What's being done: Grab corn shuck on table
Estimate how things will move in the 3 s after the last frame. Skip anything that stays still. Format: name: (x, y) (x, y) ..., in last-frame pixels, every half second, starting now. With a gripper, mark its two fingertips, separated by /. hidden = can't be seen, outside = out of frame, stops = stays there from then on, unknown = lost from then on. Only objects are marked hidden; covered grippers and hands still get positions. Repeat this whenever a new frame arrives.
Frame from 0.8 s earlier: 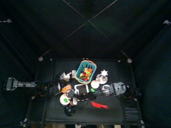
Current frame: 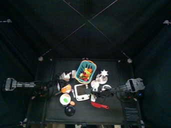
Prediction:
right gripper: (85, 92)/(88, 94) (87, 92)/(90, 95) (87, 92)/(91, 94) (87, 92)/(90, 94) (87, 92)/(90, 95) (88, 92)/(90, 94) (89, 93)/(91, 94)

